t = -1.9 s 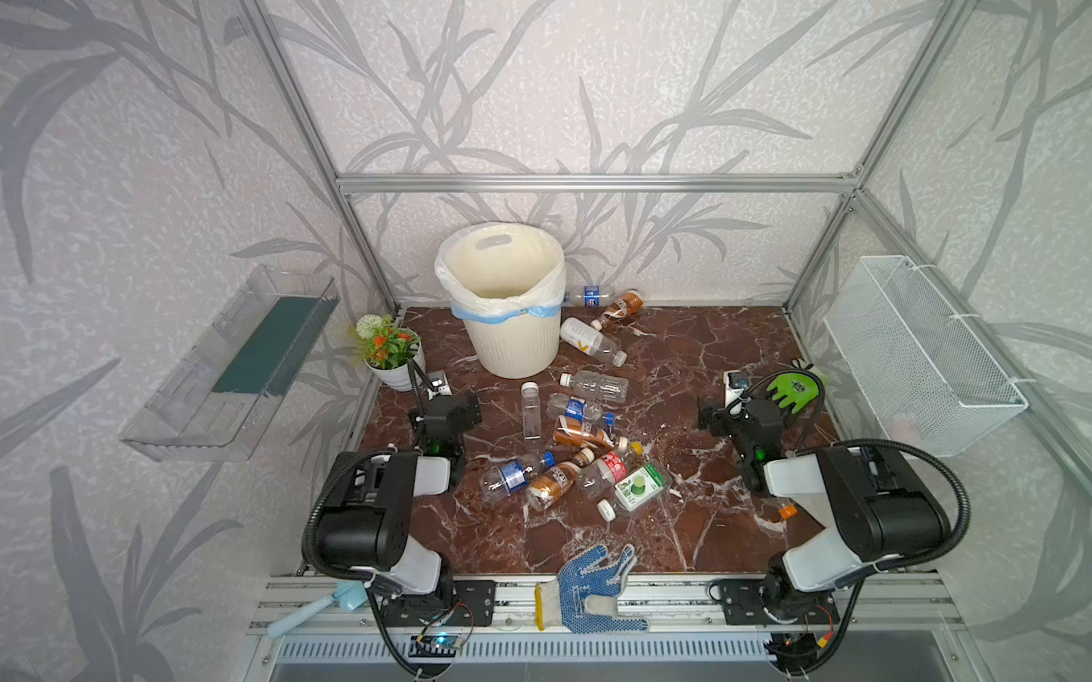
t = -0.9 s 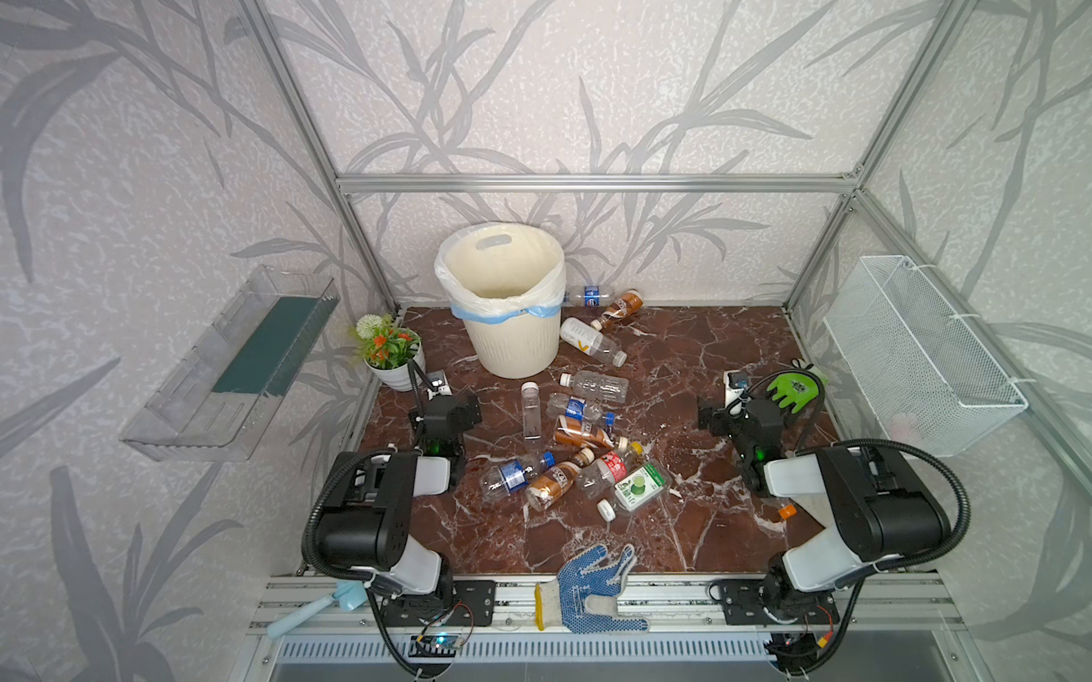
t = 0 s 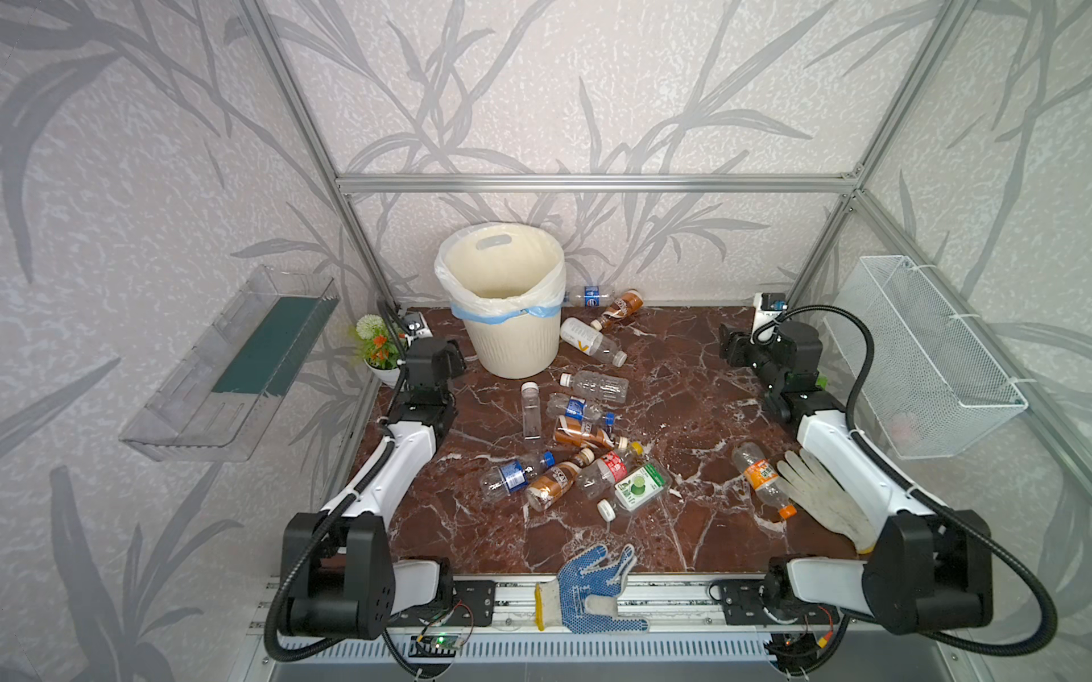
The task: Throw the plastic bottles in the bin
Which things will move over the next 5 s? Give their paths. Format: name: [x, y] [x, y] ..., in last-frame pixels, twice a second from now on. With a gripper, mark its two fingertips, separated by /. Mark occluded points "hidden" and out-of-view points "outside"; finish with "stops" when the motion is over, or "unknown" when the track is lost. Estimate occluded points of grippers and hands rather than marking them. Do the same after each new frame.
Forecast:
orange-capped clear bottle: [764, 481] [764, 481] [764, 481] [764, 481] [744, 482] [732, 480] [731, 456] [736, 382] [639, 270] hidden hidden
robot's left gripper: [415, 353]/[447, 342] [478, 357]/[511, 361] [504, 374]/[533, 382] [500, 371]/[530, 379] [497, 369]/[528, 377] [490, 368]/[522, 375] [485, 383]/[515, 383] [472, 415]/[503, 409] [462, 425]/[493, 419] [475, 426]/[508, 428] [494, 435]/[524, 452]
robot's right gripper: [719, 327]/[750, 327] [722, 401]/[756, 407] [737, 456]/[775, 466] [741, 457]/[783, 467] [726, 469]/[762, 477] [718, 470]/[747, 477] [713, 439]/[734, 445] [712, 357]/[732, 359] [652, 264]/[672, 260] [555, 263]/[585, 255] [630, 280]/[663, 267]

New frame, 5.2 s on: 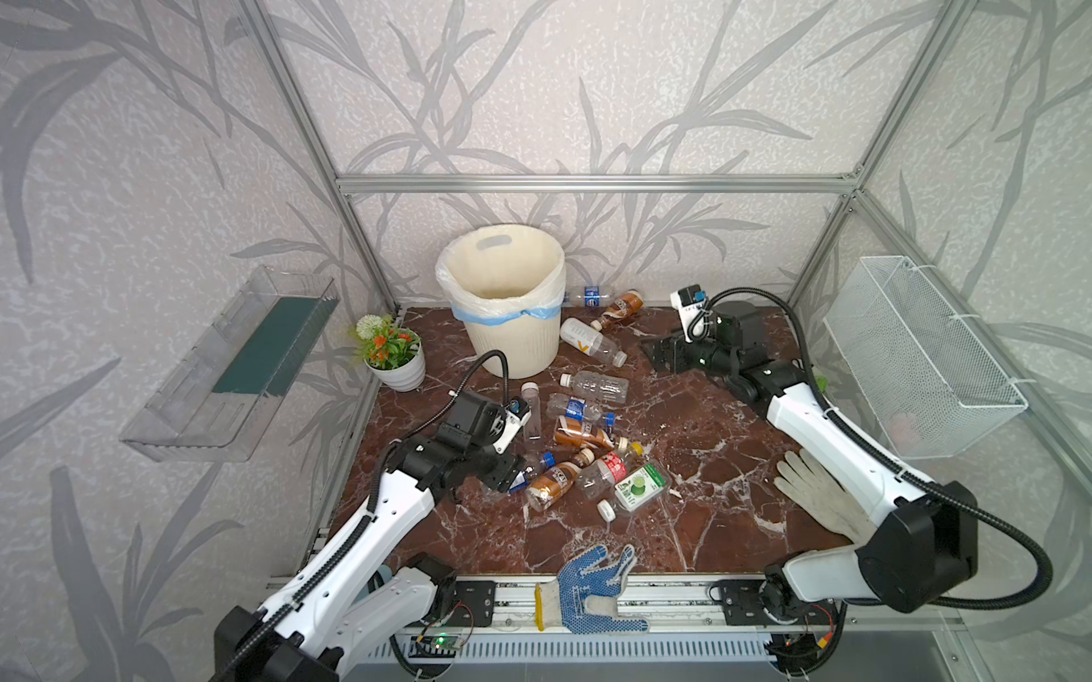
blue-capped water bottle: [515, 474] [515, 474] [514, 469] [512, 457] [506, 393] [500, 307] hidden hidden hidden hidden hidden
robot's left gripper: [496, 444]/[523, 466] [502, 462]/[522, 489] [505, 465]/[519, 487] [507, 460]/[518, 476] [492, 411]/[510, 423] [427, 163]/[483, 165] [460, 270]/[517, 283] [432, 381]/[484, 379] [459, 397]/[506, 399] [466, 395]/[512, 399] [468, 395]/[513, 400]
robot's right gripper: [638, 341]/[669, 330] [649, 380]/[679, 370] [654, 378]/[685, 371] [657, 377]/[687, 372] [657, 375]/[686, 372] [648, 377]/[677, 373] [646, 385]/[675, 380] [617, 399]/[642, 386] [574, 444]/[588, 418] stops

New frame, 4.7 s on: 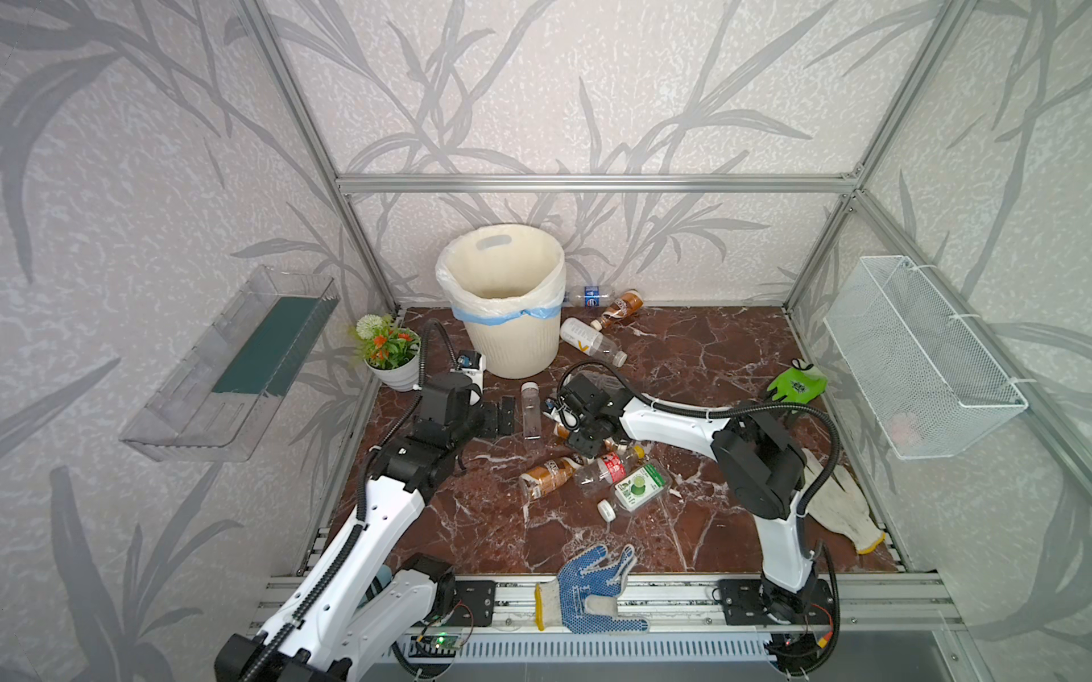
amber drink bottle: [587, 436] [587, 431] [594, 412] [627, 366] [604, 262] hidden hidden hidden hidden hidden hidden
robot's left gripper: [467, 395]/[513, 400] [468, 396]/[513, 400] [470, 396]/[515, 401] [476, 400]/[519, 405] [484, 403]/[525, 409] [485, 400]/[525, 407] [498, 410]/[536, 412] [506, 423]/[542, 422] [518, 421]/[542, 421] [517, 418]/[534, 418] [507, 412]/[543, 412]
robot's right gripper: [574, 445]/[587, 419] [578, 442]/[588, 420] [582, 422]/[593, 402] [621, 375]/[643, 359] [614, 257]/[641, 242] [537, 257]/[565, 238] [615, 317]/[649, 295] [633, 384]/[666, 372] [630, 390]/[663, 381] [629, 398]/[661, 390] [626, 401]/[657, 394]

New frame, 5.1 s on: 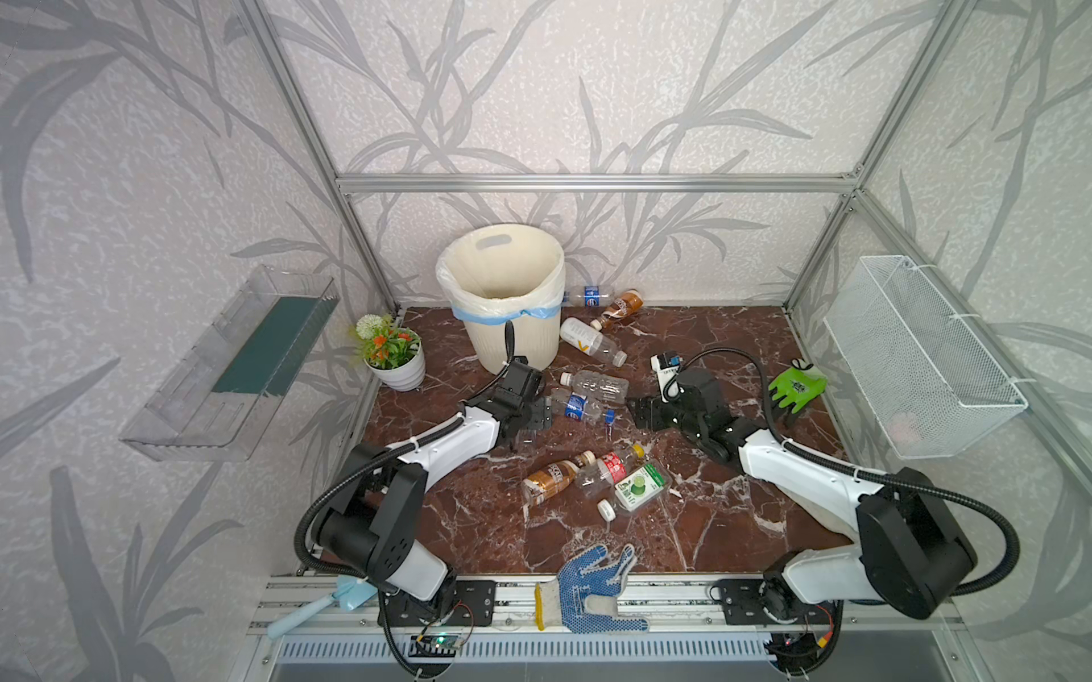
white-capped clear square bottle: [531, 413] [531, 413] [524, 411] [494, 383] [491, 317] [581, 314] [718, 342] [778, 340] [778, 336] [775, 332] hidden
robot's left gripper: [509, 410]/[545, 410] [513, 414]/[538, 416] [513, 413]/[529, 414] [485, 391]/[504, 392] [465, 273]/[492, 280] [474, 237]/[529, 242] [465, 347]/[513, 350] [477, 374]/[521, 375] [480, 379]/[523, 381] [490, 381]/[531, 383] [497, 370]/[537, 371]
robot's right gripper: [626, 401]/[657, 394] [626, 399]/[656, 392] [627, 399]/[657, 393] [628, 399]/[657, 392] [625, 398]/[653, 392] [625, 402]/[653, 396] [641, 384]/[673, 379] [691, 357]/[729, 359] [740, 353]/[779, 363] [759, 352]/[796, 349] [782, 344]/[816, 337]

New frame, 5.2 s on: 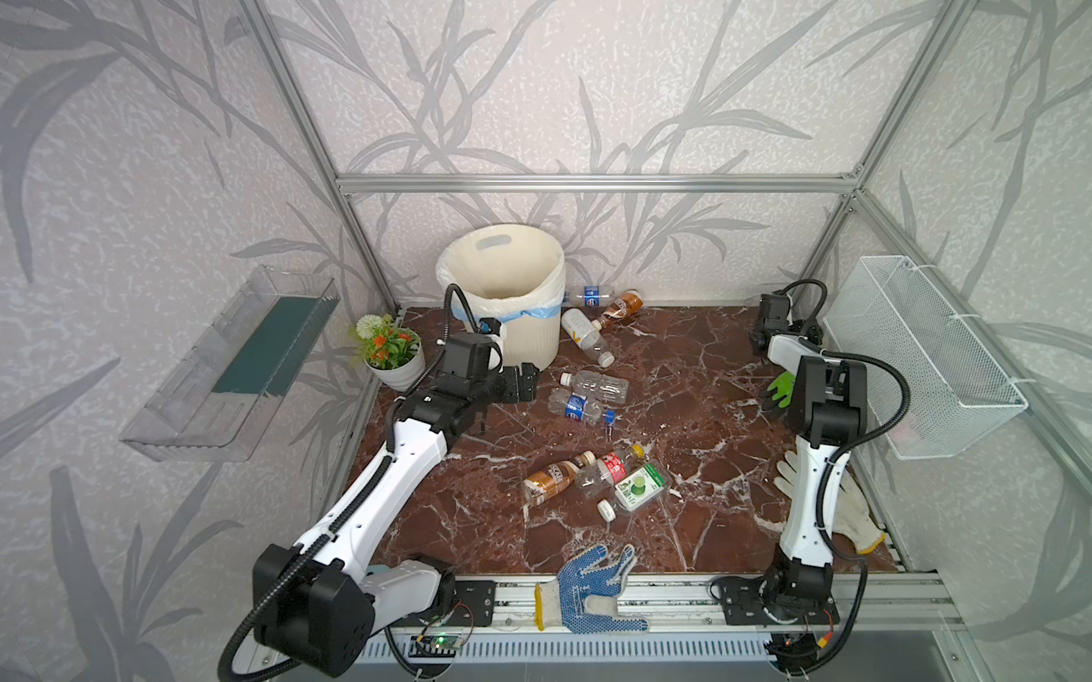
white-capped clear square bottle: hidden hidden hidden hidden hidden hidden [693, 300] [592, 176] hidden hidden hidden
robot's left gripper: [497, 372]/[538, 372] [495, 369]/[536, 368] [495, 371]/[536, 371] [496, 371]/[535, 371] [488, 370]/[528, 370] [481, 383]/[522, 384] [489, 388]/[528, 392] [493, 403]/[531, 407] [498, 420]/[537, 427] [531, 448]/[565, 472] [537, 457]/[566, 486]
robot's right gripper: [787, 339]/[821, 332] [775, 348]/[809, 340] [785, 352]/[814, 344] [796, 349]/[812, 345] [767, 327]/[783, 322] [714, 329]/[733, 325] [710, 326]/[732, 320] [566, 194]/[598, 181] [602, 241]/[640, 227] [676, 314]/[712, 309] [675, 349]/[708, 345]

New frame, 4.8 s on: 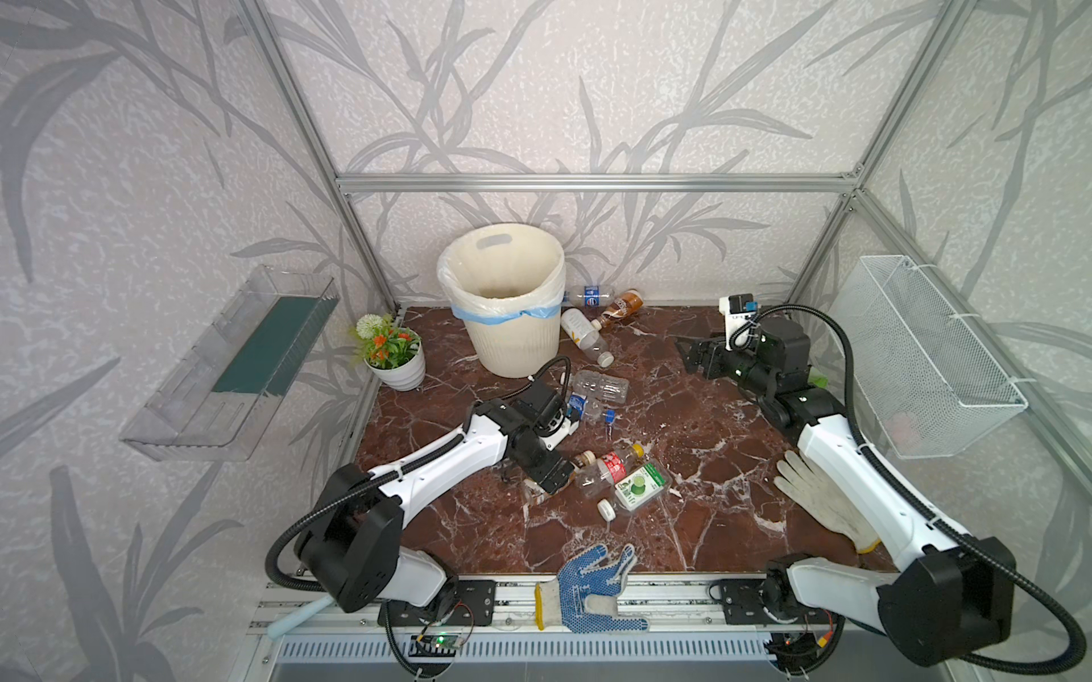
brown coffee bottle with cream cap: [555, 477] [555, 477] [555, 475] [538, 442] [515, 397] [481, 343] [513, 267] hidden [502, 297] stops
robot's left gripper: [534, 456]/[565, 484] [535, 463]/[560, 492] [538, 469]/[555, 492] [536, 461]/[551, 480] [501, 408]/[524, 422] [473, 366]/[503, 380] [457, 160]/[513, 168] [467, 265]/[520, 281] [453, 374]/[502, 387] [445, 376]/[496, 382] [443, 376]/[494, 381]
robot's right gripper: [676, 340]/[710, 335] [674, 349]/[706, 346] [674, 351]/[705, 349] [672, 353]/[703, 352] [659, 354]/[689, 351] [637, 358]/[666, 350] [628, 377]/[656, 368] [625, 385]/[653, 376] [615, 426]/[636, 397] [615, 479]/[619, 440] [607, 479]/[607, 442]

